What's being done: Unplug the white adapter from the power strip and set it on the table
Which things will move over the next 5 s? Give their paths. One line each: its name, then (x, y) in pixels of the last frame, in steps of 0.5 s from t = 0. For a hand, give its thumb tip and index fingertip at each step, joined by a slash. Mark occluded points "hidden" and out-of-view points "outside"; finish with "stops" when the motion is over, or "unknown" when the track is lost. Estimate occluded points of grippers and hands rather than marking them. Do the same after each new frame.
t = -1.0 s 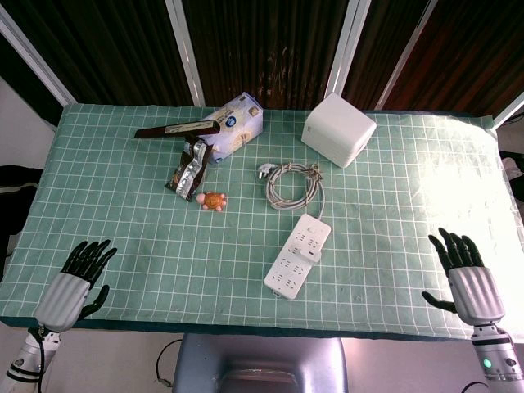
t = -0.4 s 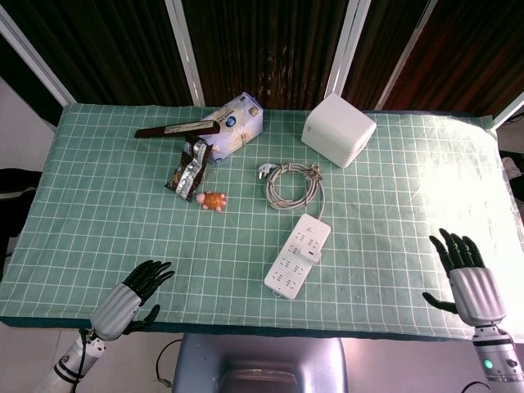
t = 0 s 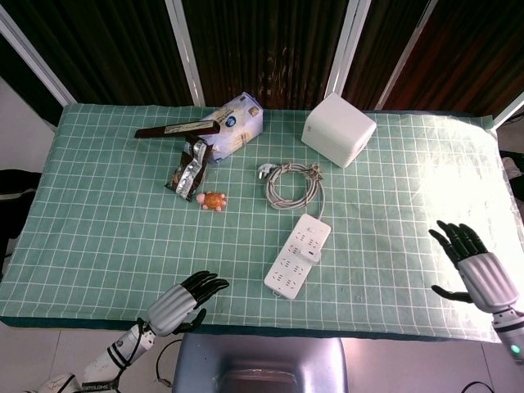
left robot hand: (204, 309)/(228, 284) (235, 309)/(259, 284) (254, 316)/(278, 292) (261, 313)/(286, 290) (262, 308)/(287, 287) (261, 307)/(287, 287) (260, 306)/(287, 287) (259, 305)/(285, 286) (258, 304)/(283, 285) stops
right robot hand: (432, 287)/(429, 230) (396, 262)/(382, 211) (369, 265)/(347, 219) (355, 265)/(328, 223) (347, 266)/(320, 224) (339, 267)/(310, 227) (326, 266)/(296, 232) (317, 264)/(287, 236) (313, 264)/(285, 240) (312, 265)/(292, 246) (311, 265)/(292, 247)

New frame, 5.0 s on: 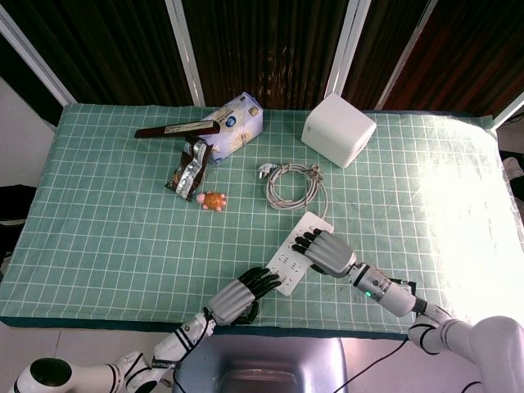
white adapter: hidden hidden hidden hidden (314, 254) (315, 254) (316, 254) (316, 255) (316, 257) hidden (368, 282)
left robot hand: (255, 302)/(282, 283) (256, 302)/(282, 283) (256, 302)/(282, 283) (257, 302)/(282, 283) (258, 301)/(282, 283) (258, 301)/(283, 282) (259, 301)/(283, 282) (259, 301)/(284, 283) (259, 300)/(284, 281) (252, 295)/(275, 271) (236, 284)/(256, 256)
right robot hand: (311, 265)/(292, 247) (310, 265)/(292, 247) (311, 265)/(293, 250) (312, 267)/(294, 252) (311, 267)/(295, 252) (311, 267)/(295, 251) (311, 267)/(296, 250) (313, 267)/(297, 250) (330, 269)/(311, 254) (358, 277)/(335, 258) (378, 289)/(344, 259)

